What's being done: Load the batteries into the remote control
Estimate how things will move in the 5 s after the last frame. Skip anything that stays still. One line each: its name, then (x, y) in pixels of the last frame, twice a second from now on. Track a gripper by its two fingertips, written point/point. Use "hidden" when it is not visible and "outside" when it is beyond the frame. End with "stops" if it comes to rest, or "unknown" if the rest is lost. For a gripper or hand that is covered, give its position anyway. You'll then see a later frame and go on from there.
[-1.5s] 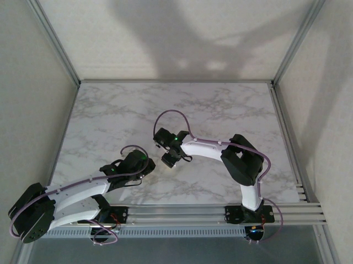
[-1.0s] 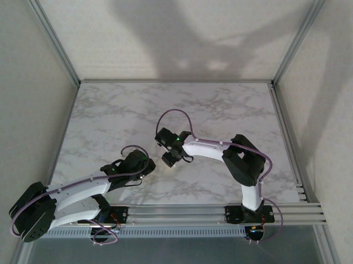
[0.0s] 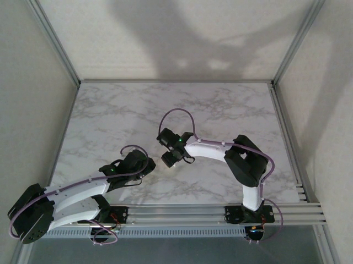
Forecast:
robot's left gripper: (147, 167)/(152, 163) (147, 167)/(152, 163) (147, 167)/(152, 163) (147, 167)/(152, 163) (146, 167)/(152, 163) (146, 168)/(152, 164) (147, 166)/(153, 163) (148, 167)/(154, 163) (155, 162)/(162, 159) (172, 156)/(179, 155) (176, 159)/(184, 158)
robot's right gripper: (169, 160)/(180, 151) (171, 161)/(182, 151) (171, 161)/(182, 151) (171, 161)/(181, 151) (171, 162)/(181, 152) (170, 162)/(181, 152) (176, 151)/(183, 147) (176, 154)/(183, 149) (182, 147)/(191, 142) (202, 135)/(211, 133) (201, 137)/(209, 136)

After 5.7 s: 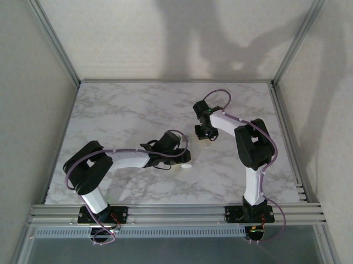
white battery cover: (207, 141) (198, 146) (191, 151) (186, 155) stops
robot's left gripper: (180, 158)/(189, 157) (160, 146)/(176, 140) (142, 150)/(158, 143) (136, 153)/(152, 144) (134, 154)/(150, 145) (134, 155)/(150, 146) (136, 156)/(151, 147) stops
robot's right gripper: (203, 137)/(206, 137) (198, 137)/(202, 136) (186, 145)/(190, 145) (184, 149)/(189, 149) (184, 151)/(188, 151) (182, 151)/(190, 151) (183, 150)/(190, 150) (187, 152)/(192, 152) (186, 153)/(192, 153) (188, 152)/(194, 152) (186, 152)/(196, 152)

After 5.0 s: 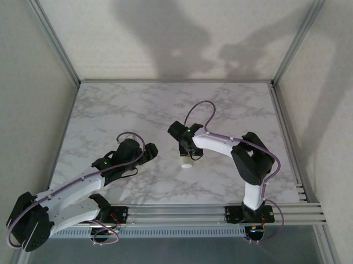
white remote control: (186, 151) (186, 151) (186, 151) (185, 127) (180, 112) (175, 102) (178, 102) (175, 118) (175, 134) (177, 139) (177, 139)
robot's left gripper: (138, 157)/(154, 148) (139, 155)/(155, 148) (139, 153)/(155, 145) (149, 132)/(160, 123) (170, 111)/(171, 100) (181, 104)/(179, 94) (182, 103)/(182, 96) (172, 113)/(178, 108) (172, 135)/(181, 134) (173, 138)/(182, 137) (167, 137)/(185, 135)
robot's right gripper: (186, 152)/(196, 152) (180, 159)/(192, 158) (181, 162)/(190, 162) (178, 144)/(187, 146) (176, 121)/(182, 124) (172, 118)/(175, 120) (174, 116)/(178, 121) (197, 123)/(209, 132) (208, 136)/(225, 143) (211, 140)/(227, 146) (217, 139)/(236, 145)

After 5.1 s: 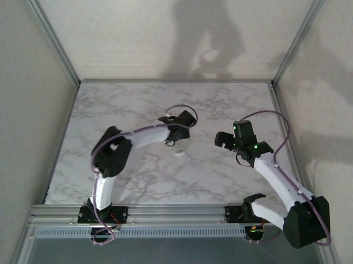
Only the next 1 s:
robot's left gripper: (163, 134)/(182, 131) (95, 133)/(112, 123) (86, 132)/(105, 123)
robot's right gripper: (220, 138)/(239, 144) (230, 132)/(250, 134) (231, 125)/(251, 127)

